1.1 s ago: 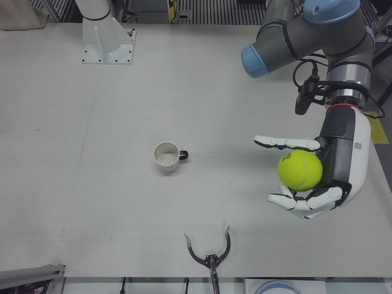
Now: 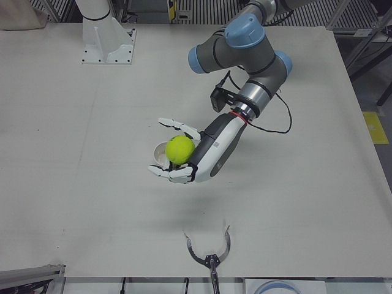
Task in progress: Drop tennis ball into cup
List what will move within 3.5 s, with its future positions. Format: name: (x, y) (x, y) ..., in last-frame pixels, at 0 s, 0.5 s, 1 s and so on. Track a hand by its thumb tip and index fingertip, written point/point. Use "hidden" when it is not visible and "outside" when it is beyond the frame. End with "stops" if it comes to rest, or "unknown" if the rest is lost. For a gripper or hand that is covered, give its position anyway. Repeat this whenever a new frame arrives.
yellow tennis ball: (180, 150) (175, 143) (170, 137) (167, 133) (165, 134) (167, 148) (167, 158) (168, 158)
robot hand: (159, 121)/(148, 167) (156, 118)/(145, 159) (154, 116)/(142, 150) (152, 115)/(142, 156) (150, 116)/(145, 175) (150, 115)/(145, 176) (157, 122)/(159, 190) (182, 146)/(206, 239)

